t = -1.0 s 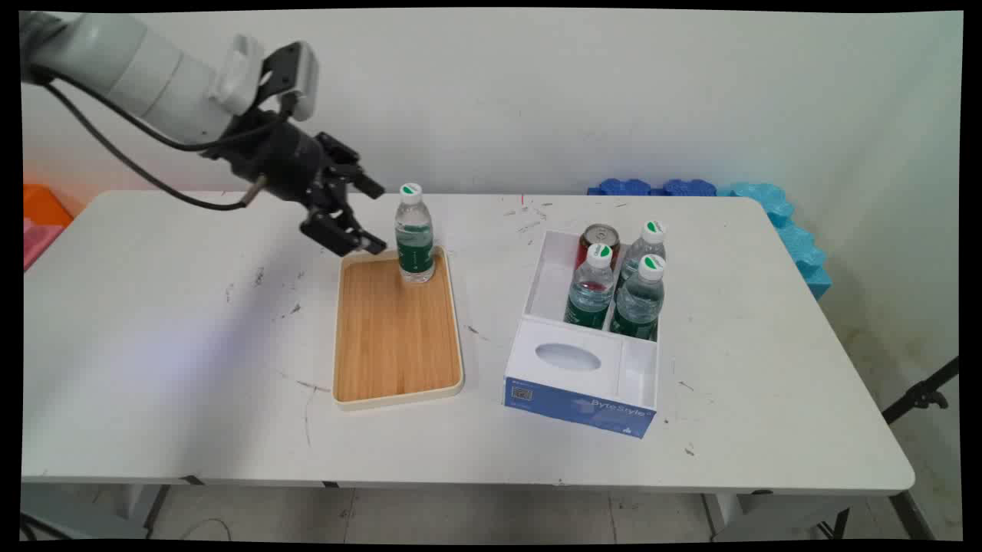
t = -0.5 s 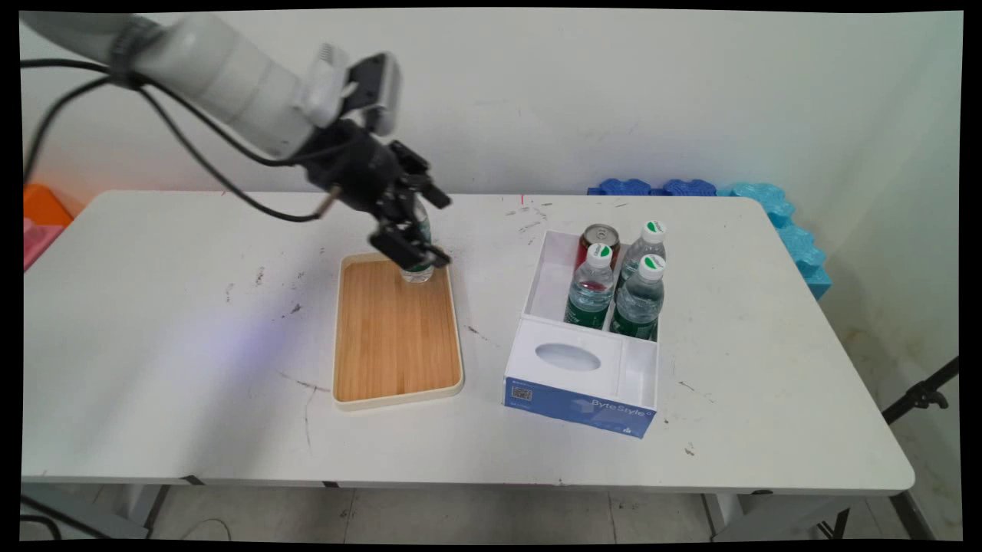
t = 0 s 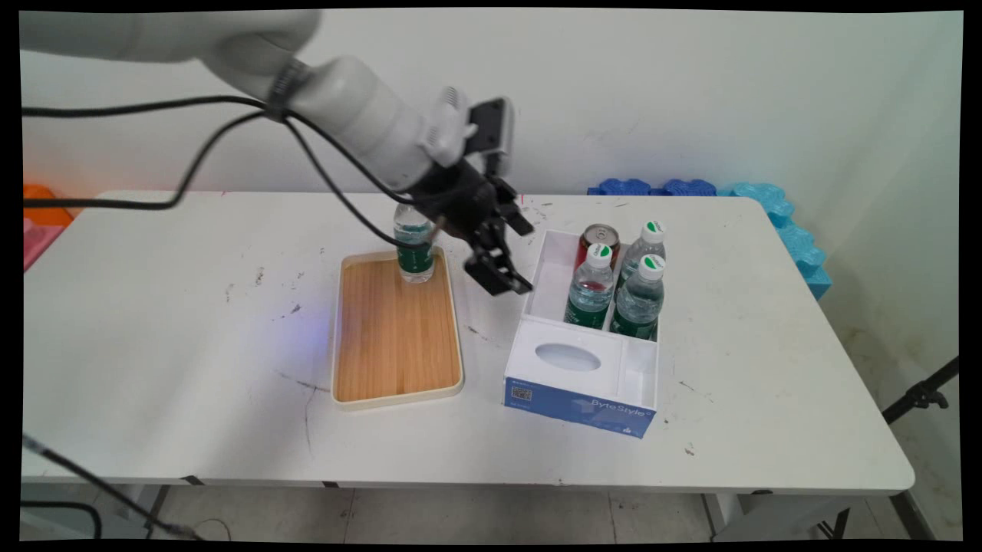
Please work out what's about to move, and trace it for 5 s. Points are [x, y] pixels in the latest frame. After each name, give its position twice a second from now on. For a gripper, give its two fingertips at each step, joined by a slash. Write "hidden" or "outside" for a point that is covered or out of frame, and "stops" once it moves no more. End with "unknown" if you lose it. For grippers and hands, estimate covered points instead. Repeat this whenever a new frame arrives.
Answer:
clear water bottle with green label: [591, 296] [591, 296] [592, 295] [597, 293] [586, 276] [565, 241] [489, 223] [406, 224] [351, 232] [346, 232] [351, 238]
black robot gripper: [528, 290]/[529, 232] [568, 307]/[570, 249] [587, 313]/[592, 260] [592, 304]/[604, 266] [589, 290]/[595, 253] [572, 252]/[574, 217] [493, 234]/[494, 199] [402, 233]/[405, 199] [354, 242]/[356, 210] stops

